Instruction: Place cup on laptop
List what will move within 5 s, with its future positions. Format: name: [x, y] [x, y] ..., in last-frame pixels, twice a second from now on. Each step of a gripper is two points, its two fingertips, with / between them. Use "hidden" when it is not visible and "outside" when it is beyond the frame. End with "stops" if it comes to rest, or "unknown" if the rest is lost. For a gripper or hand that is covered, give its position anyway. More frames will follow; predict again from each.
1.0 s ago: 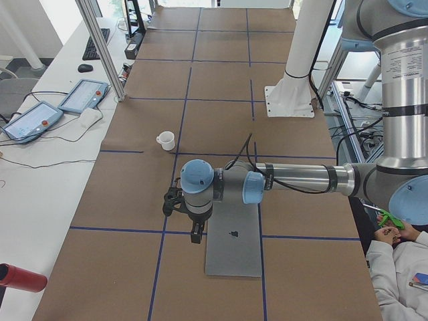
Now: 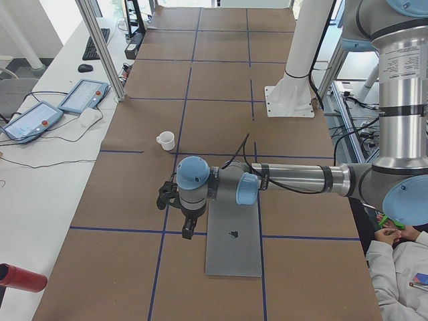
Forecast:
white cup: [167, 140] [167, 140] [167, 140] [167, 140] [167, 140] [167, 140] [164, 137] [161, 133] [173, 152] [194, 184] [212, 213]
robot gripper: [187, 239]/[188, 232] [170, 202]/[171, 196] [153, 165]/[155, 160] [146, 145]/[147, 141] [150, 146]/[151, 141] [154, 146]/[155, 141] [152, 141]/[153, 138] [150, 137]/[151, 134] [161, 157]/[161, 155] [178, 190]/[178, 188] [194, 222]/[195, 219]

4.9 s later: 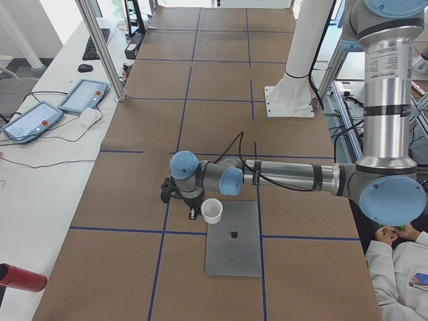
white cup: [211, 211] [219, 229] [225, 236] [230, 235] stops
robot gripper: [193, 219]/[193, 217] [204, 239]/[204, 237] [211, 247]/[211, 244] [216, 246]/[216, 243] [212, 242]/[212, 237] [205, 240]/[206, 234] [198, 241]/[200, 234] [202, 244]/[204, 237] stops

